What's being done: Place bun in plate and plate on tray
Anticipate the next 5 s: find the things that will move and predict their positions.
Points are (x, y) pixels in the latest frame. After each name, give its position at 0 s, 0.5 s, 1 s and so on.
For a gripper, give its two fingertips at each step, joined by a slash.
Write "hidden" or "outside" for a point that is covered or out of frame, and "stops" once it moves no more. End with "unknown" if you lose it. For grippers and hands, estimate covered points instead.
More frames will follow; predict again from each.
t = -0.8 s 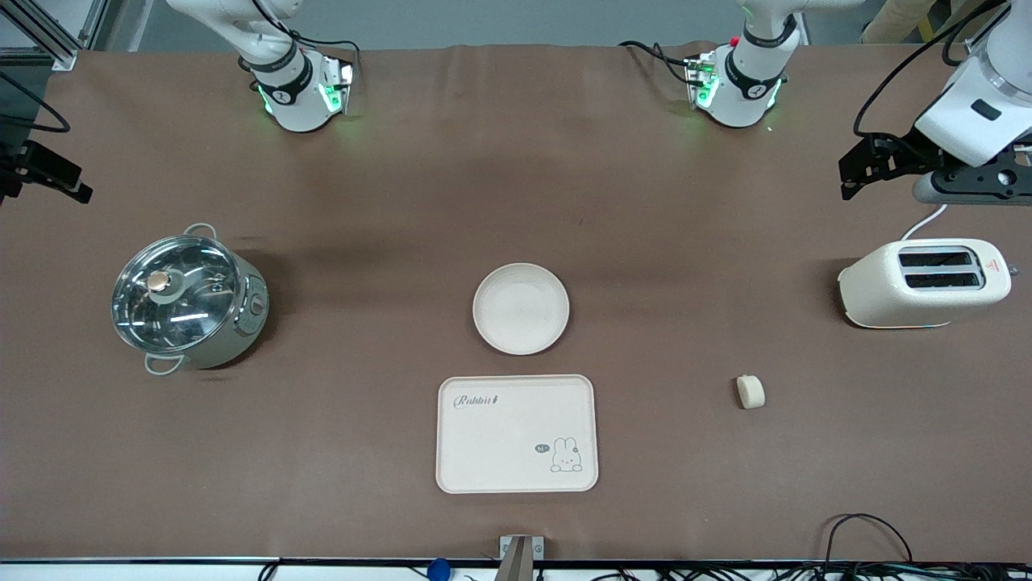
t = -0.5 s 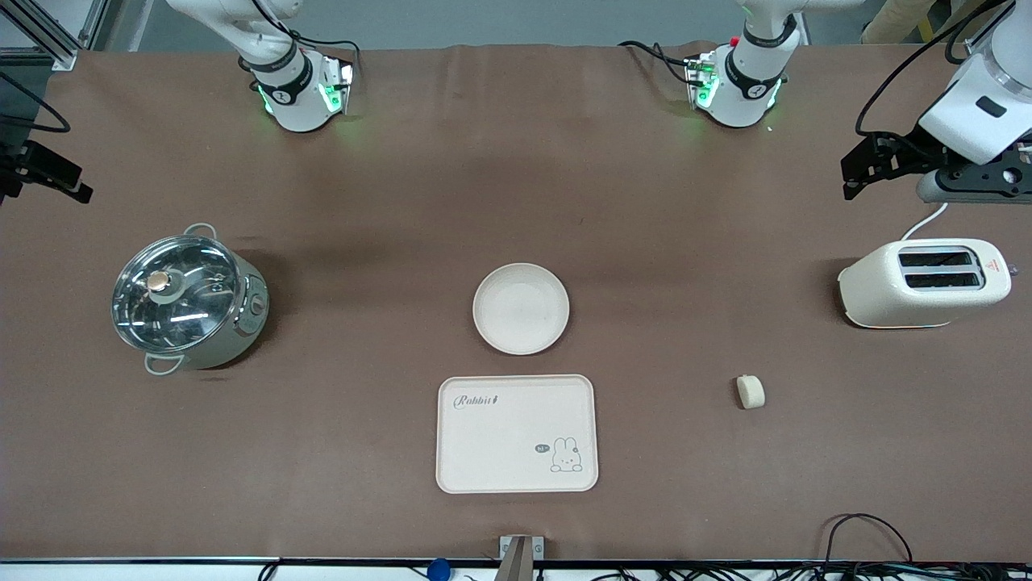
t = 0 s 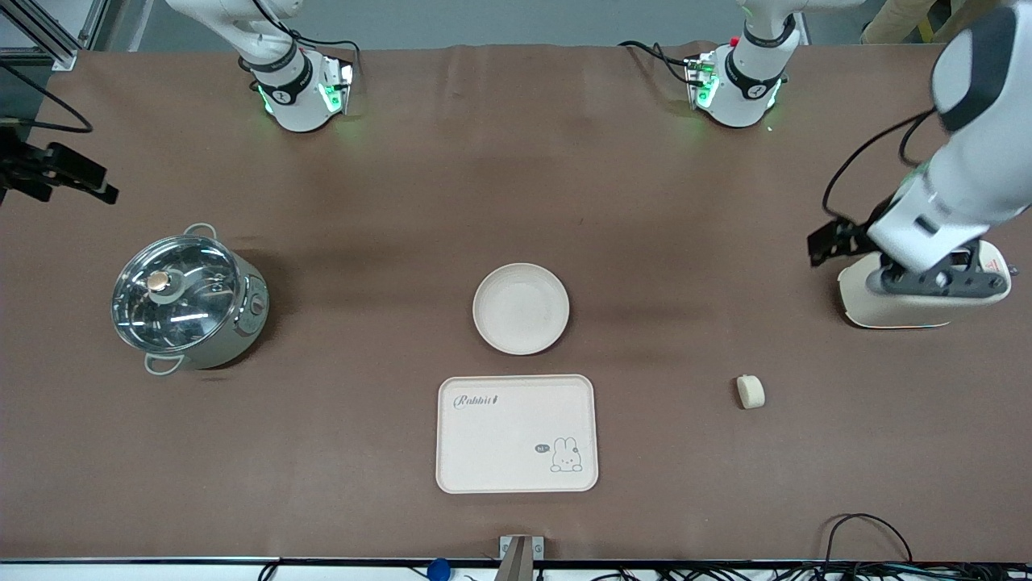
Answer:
small white bun: (750, 391) (750, 391) (750, 391) (748, 393) (702, 376) (603, 334) hidden hidden hidden (544, 344) (532, 407)
round cream plate: (521, 308) (521, 308) (521, 308) (521, 308) (521, 308) (521, 308) (521, 309) (521, 317) (523, 325) (523, 347) (510, 410)
robot's left gripper: (812, 267)/(875, 270) (762, 355)/(813, 353) (733, 387)/(777, 384) (728, 394)/(759, 392) (705, 389)/(721, 387) (596, 337)/(611, 332) (534, 302)/(549, 294) (524, 308)/(545, 295) (541, 344)/(579, 320) (665, 341)/(718, 323) (797, 294)/(864, 287)
robot's right gripper: (55, 197)/(116, 199) (181, 261)/(233, 261) (354, 291)/(398, 296) (440, 292)/(479, 300) (459, 301)/(496, 309) (468, 306)/(487, 310) (470, 307)/(484, 310) (478, 309)/(480, 309) (477, 310)/(479, 310) (479, 326)/(481, 327) (460, 395)/(462, 396)

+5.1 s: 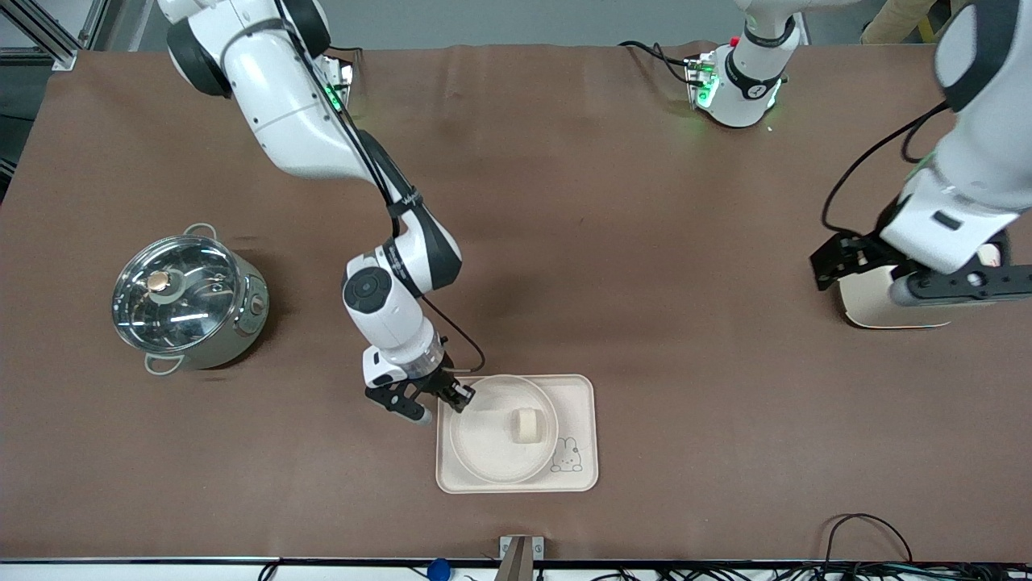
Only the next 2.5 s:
robot's left gripper: (823, 284)/(891, 280) (853, 227)/(922, 227) (853, 207)/(921, 206) stops
robot's right gripper: (459, 408)/(461, 409) (469, 414)/(476, 417) (449, 406)/(483, 421) (380, 399)/(420, 416) (220, 358)/(267, 370) (96, 255)/(153, 265)

